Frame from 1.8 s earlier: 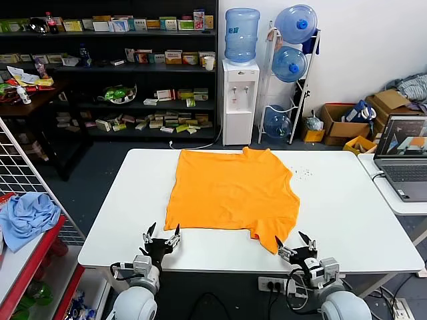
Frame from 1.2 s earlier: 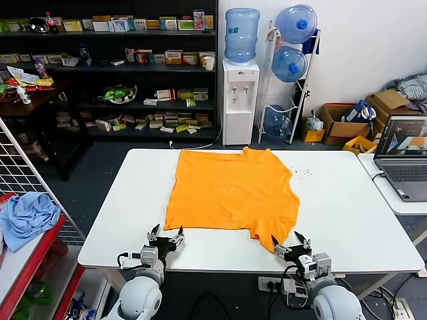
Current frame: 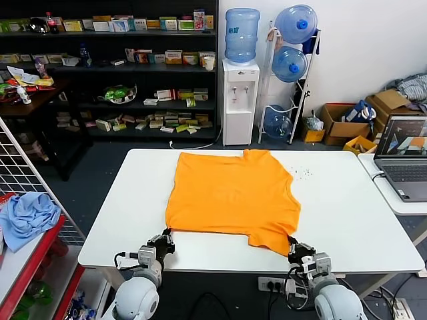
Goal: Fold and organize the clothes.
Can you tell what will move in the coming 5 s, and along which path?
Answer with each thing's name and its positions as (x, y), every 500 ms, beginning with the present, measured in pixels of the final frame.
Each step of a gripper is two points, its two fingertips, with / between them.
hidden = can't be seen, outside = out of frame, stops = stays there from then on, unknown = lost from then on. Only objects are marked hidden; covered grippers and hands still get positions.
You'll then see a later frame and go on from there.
orange T-shirt: (235, 197) (238, 205) (238, 197) (237, 193) (237, 192) (237, 192) (237, 192) (239, 199) (241, 210) (242, 222) (242, 222)
robot's left gripper: (168, 227)/(170, 227) (167, 231)/(169, 231) (170, 218)/(171, 219) (171, 207)/(173, 207) (169, 206)/(177, 208) (164, 215)/(185, 218) (166, 217)/(180, 219) (171, 222)/(172, 223) (167, 239)/(169, 239) (163, 251)/(171, 253) (157, 229)/(180, 234)
robot's right gripper: (292, 238)/(290, 238) (302, 240)/(300, 241) (302, 217)/(300, 218) (291, 198)/(290, 198) (299, 197)/(288, 200) (313, 211)/(290, 218) (309, 221)/(298, 224) (310, 227)/(308, 228) (316, 240)/(314, 241) (324, 249)/(314, 252) (328, 217)/(304, 222)

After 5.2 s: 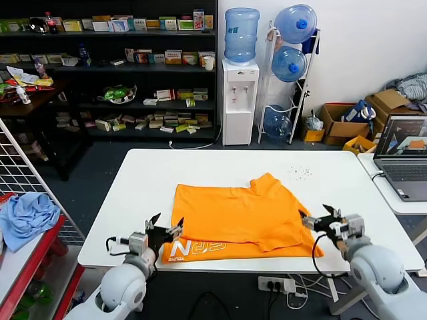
orange T-shirt: (242, 222) (242, 222) (242, 222) (241, 221) (238, 220) (238, 223) (237, 233) (237, 237) (236, 238) (236, 238) (224, 234)
robot's left gripper: (160, 215)/(184, 220) (167, 189)/(188, 191) (169, 180)/(189, 183) (173, 187)/(187, 189) (176, 191)/(178, 192) (173, 189)/(175, 189) (172, 211)/(174, 211) (166, 228)/(175, 229) (156, 232)/(177, 233) (165, 238)/(178, 238) (168, 233)/(170, 233)
robot's right gripper: (323, 203)/(299, 207) (309, 182)/(289, 185) (295, 182)/(277, 184) (276, 185)/(268, 186) (276, 185)/(275, 186) (289, 189)/(287, 190) (296, 221)/(295, 222) (298, 234)/(290, 237) (304, 233)/(282, 241) (304, 231)/(281, 240) (305, 227)/(281, 235)

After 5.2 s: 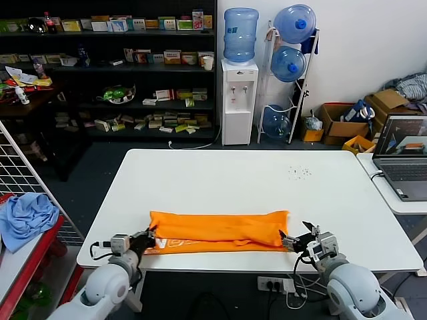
orange T-shirt: (219, 233) (169, 223) (179, 223) (193, 224) (200, 226) (202, 228) (202, 228) (202, 228) (202, 228) (199, 227) (192, 226)
robot's left gripper: (156, 227)/(158, 227) (107, 208)/(109, 209) (134, 206)/(135, 206) (179, 210)/(180, 210) (212, 215)/(214, 214) (220, 209)/(235, 205) (187, 211)/(209, 210) (163, 217)/(184, 220) (164, 221)/(183, 222) (174, 223)/(182, 224) (168, 221)/(170, 221)
robot's right gripper: (305, 223)/(281, 232) (308, 213)/(283, 220) (307, 211)/(282, 217) (309, 211)/(284, 217) (307, 212)/(283, 217) (304, 213)/(280, 218) (301, 214)/(277, 220) (298, 216)/(275, 223) (296, 214)/(274, 223) (298, 209)/(275, 217) (300, 207)/(276, 214)

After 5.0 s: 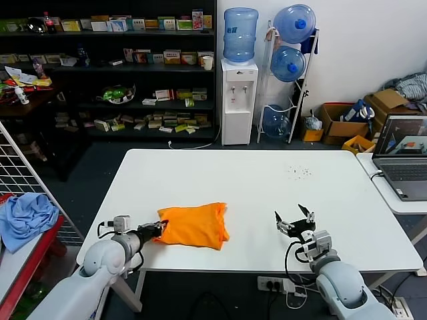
orange T-shirt: (192, 226) (142, 213) (92, 199) (82, 196) (93, 199) (114, 201) (148, 204) (186, 207) (209, 209) (218, 209) (218, 209)
robot's left gripper: (168, 221)/(170, 221) (118, 209)/(120, 209) (68, 188)/(71, 189) (53, 177)/(55, 178) (85, 186)/(88, 187) (124, 194)/(126, 194) (164, 199)/(167, 199) (206, 203)/(209, 202) (238, 202)/(245, 201) (227, 197)/(249, 196) (166, 203)/(191, 207)
robot's right gripper: (300, 207)/(276, 214) (296, 204)/(272, 211) (294, 205)/(270, 211) (291, 206)/(267, 213) (294, 208)/(270, 214) (296, 208)/(272, 215) (298, 209)/(274, 218) (303, 205)/(279, 213) (307, 203)/(284, 211) (308, 200)/(284, 208) (316, 200)/(292, 207)

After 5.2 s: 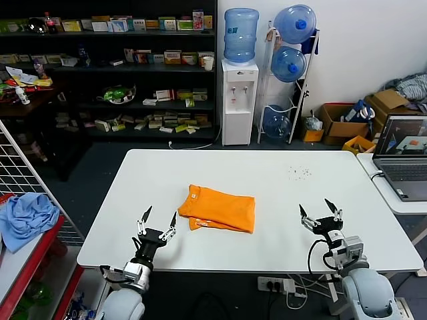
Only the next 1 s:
robot's left gripper: (153, 206)/(178, 211) (137, 208)/(163, 215) (132, 206)/(158, 212)
robot's right gripper: (325, 201)/(299, 206) (335, 205)/(308, 208) (325, 206)/(299, 210)

